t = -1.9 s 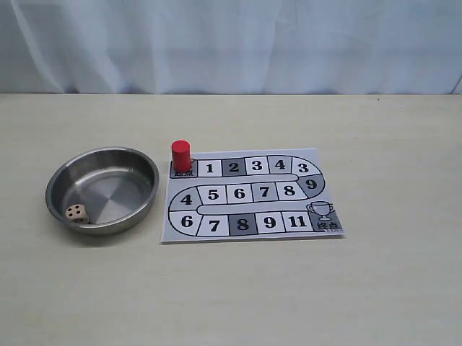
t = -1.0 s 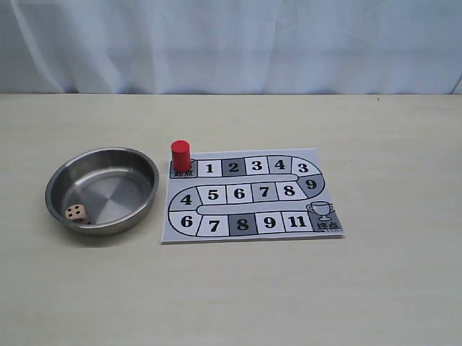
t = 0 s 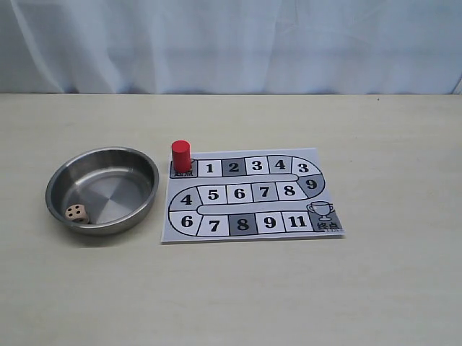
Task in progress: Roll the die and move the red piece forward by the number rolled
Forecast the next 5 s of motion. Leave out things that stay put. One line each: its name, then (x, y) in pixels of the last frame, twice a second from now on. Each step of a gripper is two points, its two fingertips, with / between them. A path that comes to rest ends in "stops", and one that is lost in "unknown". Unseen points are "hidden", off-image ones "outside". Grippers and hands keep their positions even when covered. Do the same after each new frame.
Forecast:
wooden die: (77, 214) (77, 214) (77, 214) (77, 214) hidden hidden hidden (154, 66) (214, 88) (253, 152) (289, 165)
robot's left gripper: outside (30, 132)/(30, 132) (72, 183)/(84, 206) (69, 195)/(81, 221) (69, 199)/(83, 222) (73, 211)/(81, 226) (50, 170)/(66, 182) (154, 62)/(176, 64) (211, 85)/(234, 87) (214, 66)/(263, 65) (225, 59)/(226, 59)

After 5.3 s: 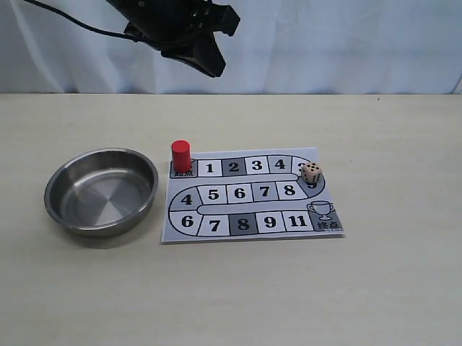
robot's left gripper: (223, 75)/(223, 75) (267, 100)/(267, 100) (287, 168)/(287, 168) (303, 171)/(303, 171) (306, 176)/(306, 176) (307, 167)/(307, 167) (314, 90)/(314, 90) outside outside outside outside
robot's right gripper: outside outside outside outside outside outside outside outside outside (246, 101)/(254, 100) (171, 135)/(198, 131)

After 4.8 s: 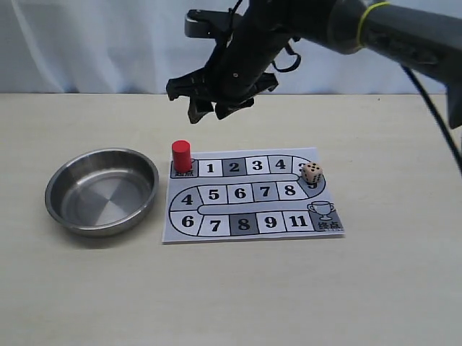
red cylinder game piece: (181, 156) (181, 156) (181, 156) (184, 151) (196, 137) (211, 154) (238, 126) (248, 127) (265, 132) (266, 138) (276, 133)
robot's right gripper: (190, 118)/(217, 115) (165, 149)/(196, 142) (165, 151)/(195, 145) (169, 156)/(190, 151) (184, 141)/(206, 136) (193, 155)/(214, 151) (224, 150)/(245, 147) (241, 105)/(264, 103) (252, 144)/(273, 142) (254, 122)/(275, 119) (265, 150)/(286, 147)

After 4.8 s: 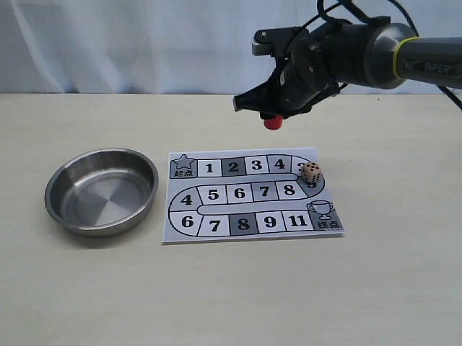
red cylinder game piece: (274, 115) (278, 159) (298, 139) (303, 151) (302, 160) stops
robot's right gripper: (262, 115)/(284, 111) (266, 161)/(287, 158) (292, 116)/(315, 113) (289, 164)/(310, 162) (290, 164)/(310, 161) (285, 164)/(320, 159) (290, 127)/(322, 123) (364, 130)/(366, 130) outside outside outside

